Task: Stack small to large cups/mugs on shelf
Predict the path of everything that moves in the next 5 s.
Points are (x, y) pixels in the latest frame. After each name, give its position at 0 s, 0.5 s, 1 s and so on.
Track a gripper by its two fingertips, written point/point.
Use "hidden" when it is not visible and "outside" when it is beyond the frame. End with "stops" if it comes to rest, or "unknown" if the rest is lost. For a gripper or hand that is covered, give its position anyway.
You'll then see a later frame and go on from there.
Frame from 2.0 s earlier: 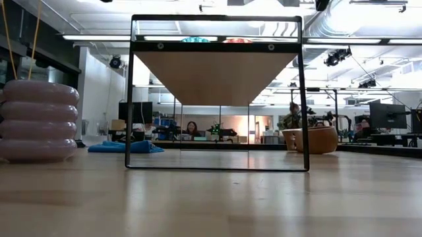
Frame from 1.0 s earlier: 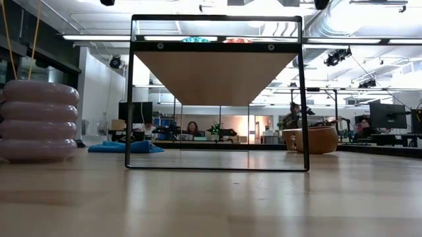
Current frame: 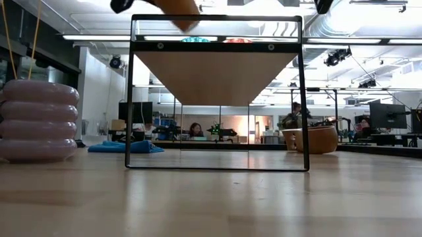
small terracotta cup: (179, 10) (186, 29) (189, 44) (191, 48) (193, 50) stops
robot's left gripper: outside (179, 28)/(179, 28) (183, 45)/(183, 45) (181, 49)/(181, 49) (182, 50)/(183, 50) (183, 50)/(186, 49) (183, 51)/(191, 47) (187, 31)/(197, 25) outside outside outside

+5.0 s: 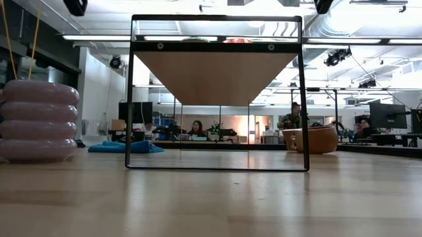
robot's left gripper: outside outside outside outside outside outside outside outside (55, 37)/(47, 21) (42, 63)/(44, 51) (40, 84)/(47, 79)

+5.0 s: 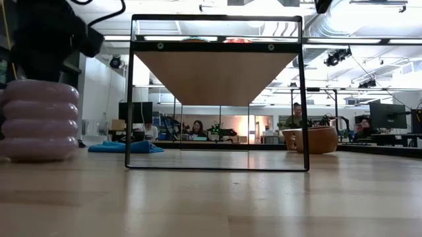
pink ribbed mug: (35, 120) (37, 121) (38, 121) (42, 101) (50, 68) (78, 8) (158, 1) (173, 22) (186, 30) (178, 23) (159, 4)
robot's left gripper: (40, 84)/(47, 79) (52, 63)/(58, 58) (35, 87)/(43, 85) (39, 94)/(46, 92) (42, 84)/(43, 84) outside outside (168, 17)/(169, 16) (178, 22)/(179, 21) (174, 21)/(175, 20) outside

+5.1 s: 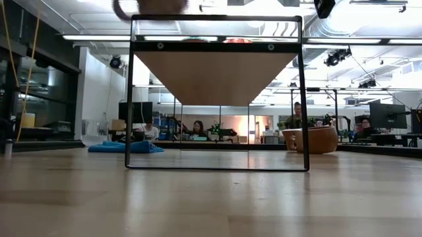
pink ribbed mug: (156, 1) hidden hidden (129, 33) (168, 59) (218, 79) (246, 85) (229, 100) (245, 102) stops
robot's left gripper: outside outside outside outside (161, 10)/(164, 7) (208, 26)/(212, 23) (200, 37)/(213, 30) (204, 38)/(220, 28) outside outside outside

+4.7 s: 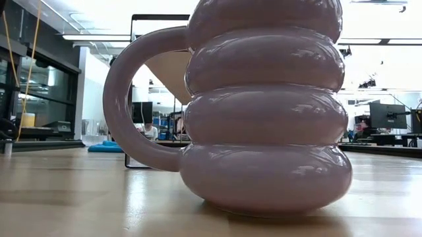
pink ribbed mug: (245, 102) (245, 102) (245, 102) (245, 102) (245, 102) (245, 102) (245, 102) (245, 102) (256, 100) (352, 72) hidden
robot's right gripper: outside outside outside outside outside outside (288, 8)/(330, 38) (286, 60)/(326, 78) (286, 86)/(313, 96) (350, 74)/(351, 74) outside

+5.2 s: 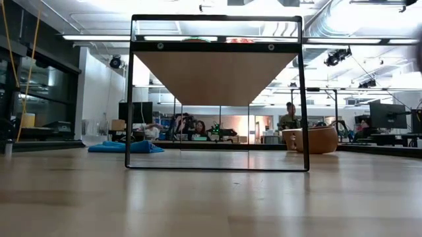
pink ribbed mug: hidden (323, 2) (300, 1) (281, 0) (264, 17) (249, 38) (245, 47) (241, 47) stops
robot's right gripper: outside (338, 1)/(339, 2) outside outside (279, 24)/(279, 24) (262, 44)/(263, 44) (256, 47)/(261, 50) (246, 45)/(252, 49) (246, 41)/(252, 45) (266, 18)/(270, 23) (278, 47)/(278, 48)

